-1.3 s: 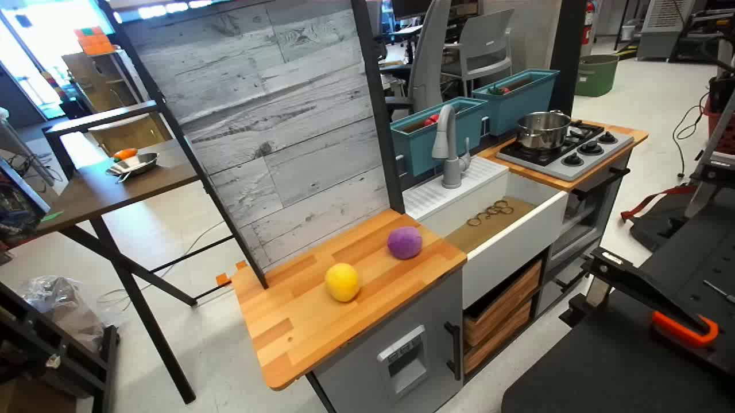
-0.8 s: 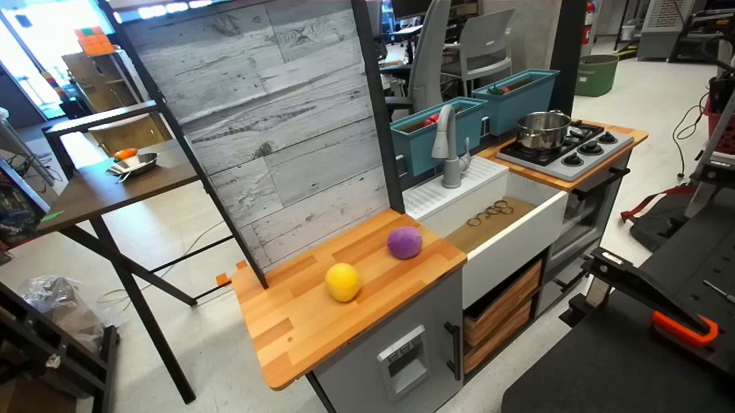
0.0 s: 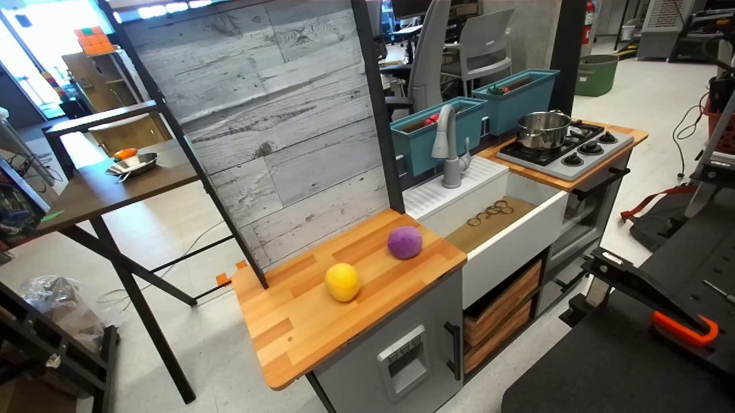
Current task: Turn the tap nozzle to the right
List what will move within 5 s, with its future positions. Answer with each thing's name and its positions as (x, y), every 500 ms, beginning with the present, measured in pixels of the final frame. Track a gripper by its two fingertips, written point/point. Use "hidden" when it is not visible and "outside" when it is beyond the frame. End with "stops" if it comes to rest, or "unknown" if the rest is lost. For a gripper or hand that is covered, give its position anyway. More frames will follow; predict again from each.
gripper: outside outside (561, 88)/(515, 104) (524, 126)/(479, 142) (491, 150)/(445, 159) (484, 136)/(440, 143) (472, 133)/(429, 139) (473, 146)/(437, 152) (463, 149)/(445, 153) (474, 148)/(457, 154) (487, 143)/(473, 151)

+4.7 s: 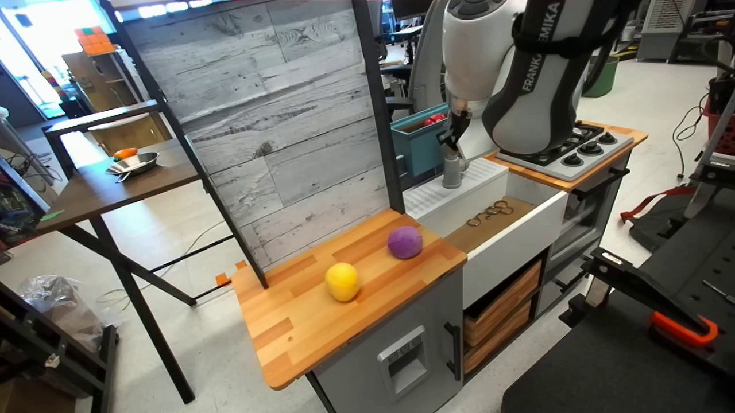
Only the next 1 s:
gripper: (478, 146)/(462, 154) (490, 142)/(477, 151) (493, 140)/(483, 149)

